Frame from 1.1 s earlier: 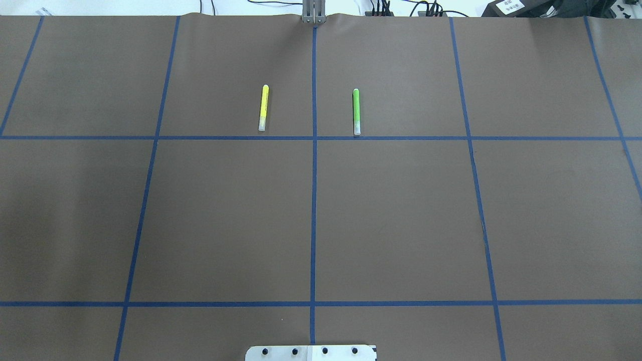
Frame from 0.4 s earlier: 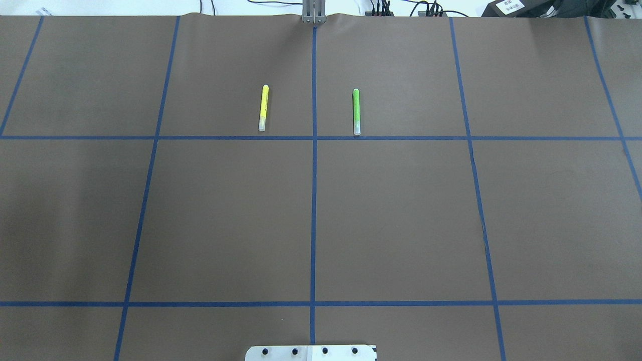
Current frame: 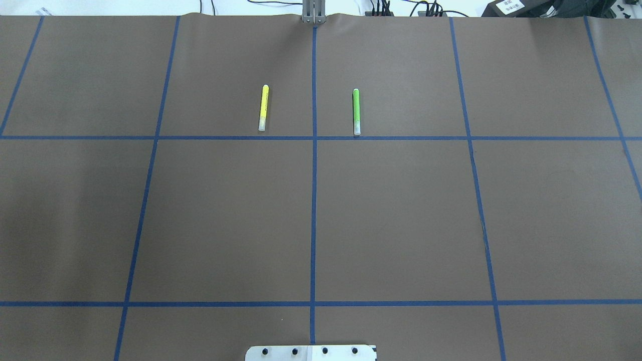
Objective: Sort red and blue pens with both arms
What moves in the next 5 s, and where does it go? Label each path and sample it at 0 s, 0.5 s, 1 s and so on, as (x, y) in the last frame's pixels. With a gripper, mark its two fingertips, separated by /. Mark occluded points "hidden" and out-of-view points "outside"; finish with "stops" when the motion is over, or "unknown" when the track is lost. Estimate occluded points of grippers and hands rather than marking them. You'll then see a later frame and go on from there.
robot's right gripper: outside outside outside outside outside outside outside outside outside (634, 129)/outside (637, 131)/outside

